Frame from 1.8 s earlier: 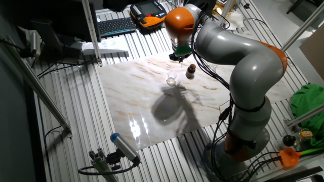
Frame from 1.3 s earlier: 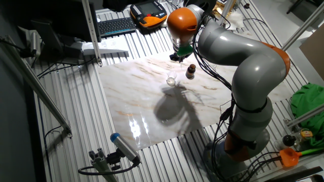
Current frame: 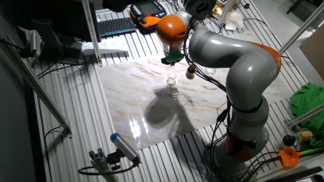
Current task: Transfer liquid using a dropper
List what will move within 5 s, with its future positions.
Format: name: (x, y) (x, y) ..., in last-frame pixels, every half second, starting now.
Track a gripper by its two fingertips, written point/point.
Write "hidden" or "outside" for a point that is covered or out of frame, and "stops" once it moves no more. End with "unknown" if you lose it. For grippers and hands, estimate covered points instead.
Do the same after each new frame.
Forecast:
gripper: (171, 65)/(173, 64) (170, 68)/(172, 68) (171, 70)/(172, 70) (171, 71)/(173, 71) (171, 72)/(173, 72) (171, 73)/(173, 73) (171, 74)/(172, 73) (170, 74)/(172, 74) (169, 74)/(173, 74) stops

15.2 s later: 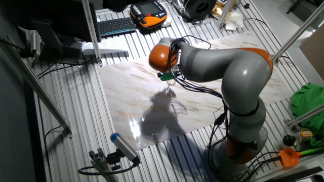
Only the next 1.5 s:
gripper: (167, 76)/(172, 75) (168, 74)/(172, 73) (171, 71)/(173, 71) (176, 67)/(176, 67)

